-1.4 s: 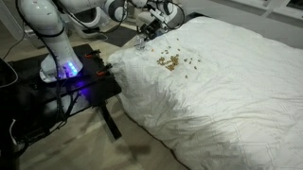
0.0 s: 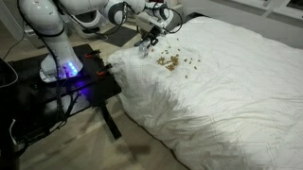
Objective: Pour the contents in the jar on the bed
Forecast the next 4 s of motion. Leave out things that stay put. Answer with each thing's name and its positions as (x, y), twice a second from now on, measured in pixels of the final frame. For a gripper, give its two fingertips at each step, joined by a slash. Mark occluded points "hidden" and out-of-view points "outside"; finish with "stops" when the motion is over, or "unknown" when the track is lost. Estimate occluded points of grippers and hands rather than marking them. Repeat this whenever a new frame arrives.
gripper: (147, 48)/(141, 44) (147, 50)/(141, 46) (148, 51)/(142, 47) (149, 51)/(141, 46) (149, 51)/(142, 46) (150, 47)/(143, 42) (151, 43)/(144, 40) (152, 41)/(145, 37) (161, 36)/(154, 33)

